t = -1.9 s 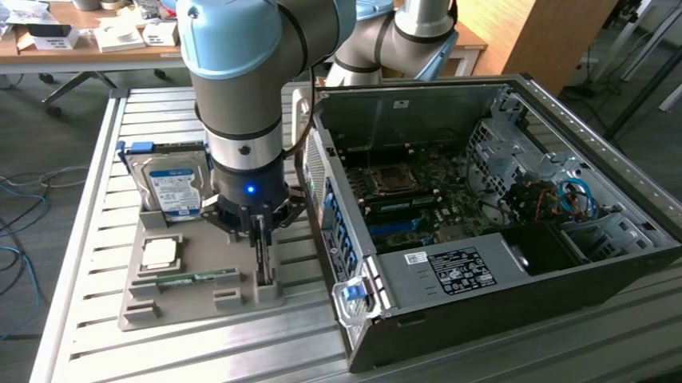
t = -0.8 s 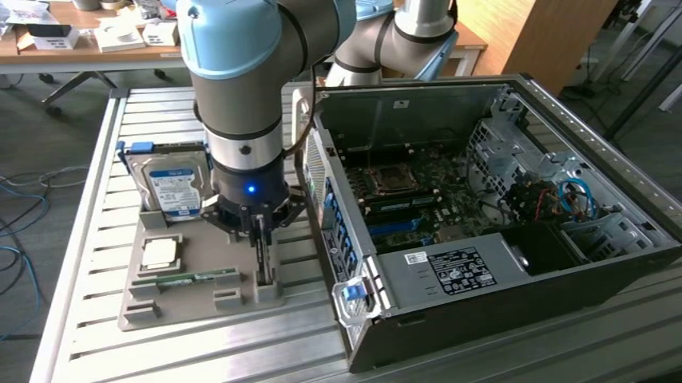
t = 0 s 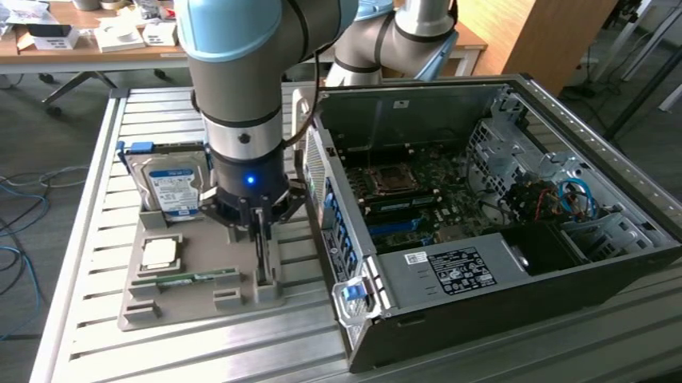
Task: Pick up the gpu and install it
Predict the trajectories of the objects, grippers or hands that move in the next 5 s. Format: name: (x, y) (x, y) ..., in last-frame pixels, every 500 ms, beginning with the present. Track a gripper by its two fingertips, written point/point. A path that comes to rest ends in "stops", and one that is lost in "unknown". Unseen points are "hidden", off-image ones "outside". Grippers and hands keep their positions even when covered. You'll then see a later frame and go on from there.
graphics card: (260, 247) (259, 241) (259, 234) (258, 225) (257, 216) (256, 205) (255, 195) (254, 182) (253, 169) (252, 156) (250, 143)
gripper: (268, 233)/(256, 235) (268, 227)/(255, 229) (267, 221)/(254, 222) (266, 213)/(253, 215) (265, 204)/(252, 205) (264, 193)/(251, 195) (263, 182)/(249, 183) (262, 170)/(248, 171) (261, 159)/(246, 160) (260, 147)/(244, 148) (259, 133)/(243, 135)

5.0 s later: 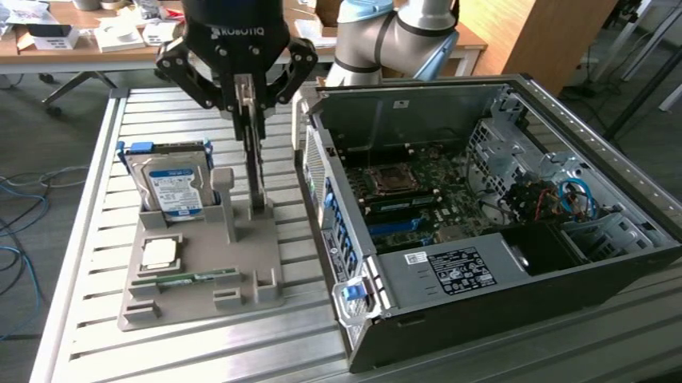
graphics card: (250, 143) (250, 133) (254, 129) (262, 128) (284, 126) (306, 123) (336, 121) (359, 119) (378, 117) (396, 114) (412, 113)
gripper: (259, 133)/(243, 135) (258, 127)/(242, 128) (261, 127)/(244, 128) (272, 125)/(256, 127) (290, 123)/(274, 124) (311, 121)/(295, 122) (345, 117)/(330, 118) (364, 114)/(350, 115) (382, 112)/(368, 113) (400, 110)/(387, 111) (417, 108)/(404, 109)

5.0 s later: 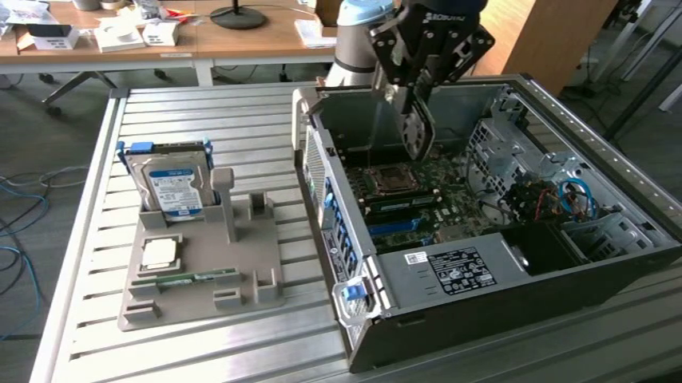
graphics card: (412, 113) (428, 111) (442, 109) (452, 108) (460, 106) (465, 106) (469, 105) (473, 105) stops
gripper: (417, 108)/(404, 109) (434, 106)/(421, 107) (448, 105)/(435, 105) (460, 104)/(448, 104) (468, 103)/(456, 104) (478, 102)/(466, 103) (486, 101)/(474, 102) stops

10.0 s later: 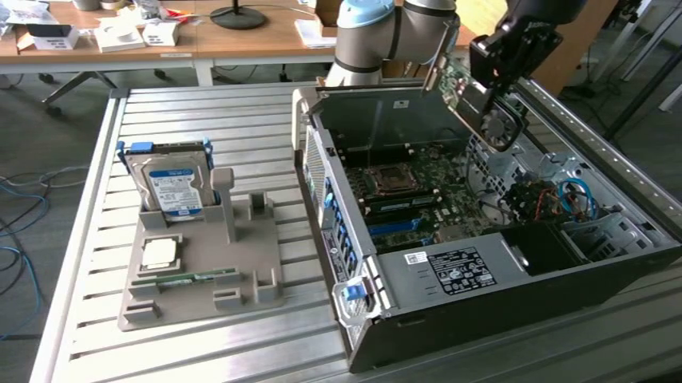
graphics card: (477, 102) (475, 103) (472, 104) (470, 104) (468, 105) (466, 107) (465, 108) (464, 110) (462, 112) stops
gripper: (488, 103)/(479, 105) (486, 103)/(479, 107) (485, 104)/(478, 108) (484, 105)/(478, 109) (482, 105)/(477, 110) (481, 106)/(477, 112) (480, 107)/(477, 113) (479, 109)/(477, 115) (477, 110)/(477, 117) stops

